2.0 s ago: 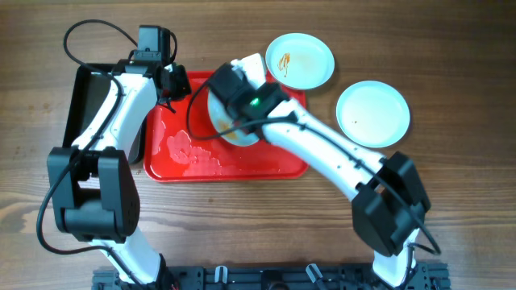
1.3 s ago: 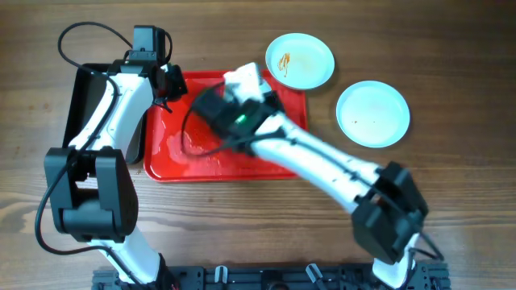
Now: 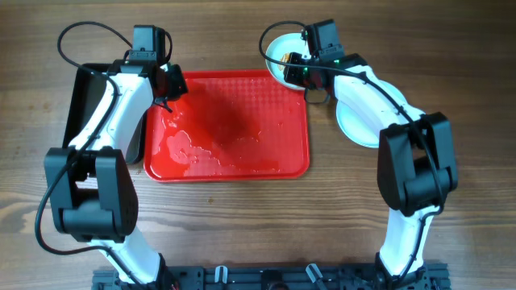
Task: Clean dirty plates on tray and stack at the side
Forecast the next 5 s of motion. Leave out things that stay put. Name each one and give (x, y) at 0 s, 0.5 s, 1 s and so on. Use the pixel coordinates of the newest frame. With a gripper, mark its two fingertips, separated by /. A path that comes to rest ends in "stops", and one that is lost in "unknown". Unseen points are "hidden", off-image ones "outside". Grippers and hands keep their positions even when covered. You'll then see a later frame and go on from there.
light blue plate with orange sauce: (300, 61) (264, 83) (244, 106) (231, 110) (226, 115) (226, 113) (226, 110) (223, 116) (224, 112) (216, 108) (232, 97)
green and yellow sponge: hidden hidden (179, 85) (215, 100) (218, 119) (229, 116) (241, 113) hidden (227, 119) (187, 86) (186, 86)
robot's left gripper: (172, 89)/(173, 89) (172, 89)/(173, 89) (179, 88)/(179, 88) (214, 96)/(214, 96) (222, 129)/(222, 129) (199, 114)/(199, 114) (241, 121)/(241, 121) (198, 119)/(198, 119) (232, 122)/(232, 122) (189, 81)/(189, 81) (187, 82)/(187, 82)
robot's right gripper: (286, 72)/(294, 74) (261, 109)/(268, 110) (260, 90)/(281, 95) (265, 114)/(266, 114) (261, 114)/(261, 114) (257, 114)/(258, 114) (260, 112)/(260, 112) (258, 113)/(258, 113) (259, 113)/(259, 113) (251, 109)/(251, 109) (280, 72)/(280, 72)

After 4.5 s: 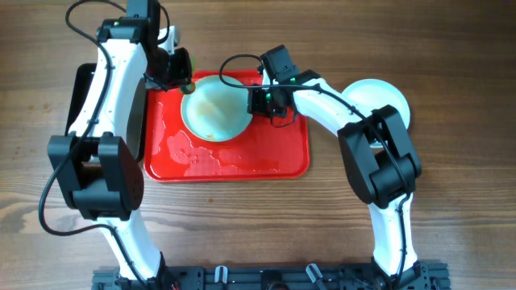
light blue plate with orange sauce: (216, 108) (232, 97) (248, 86) (274, 86) (334, 102) (374, 112) stops
green and yellow sponge: (187, 86) (186, 86) (185, 86) (185, 86) (185, 86) (160, 91) (119, 112) (112, 117) stops
robot's left gripper: (189, 81)/(189, 81) (187, 82)/(187, 82) (186, 82)/(187, 82) (186, 82)/(186, 82) (186, 82)/(186, 82) (181, 84)/(181, 84) (91, 114)/(124, 94) (125, 88)/(160, 64) stops
robot's right gripper: (251, 109)/(251, 109) (280, 72)/(280, 72) (299, 60)/(299, 60) (289, 92)/(290, 92) (406, 113)/(406, 113) (387, 104)/(399, 113) (288, 86)/(311, 87) (326, 58)/(373, 54) (385, 75)/(441, 74) (356, 150)/(399, 143) (358, 150)/(400, 145)

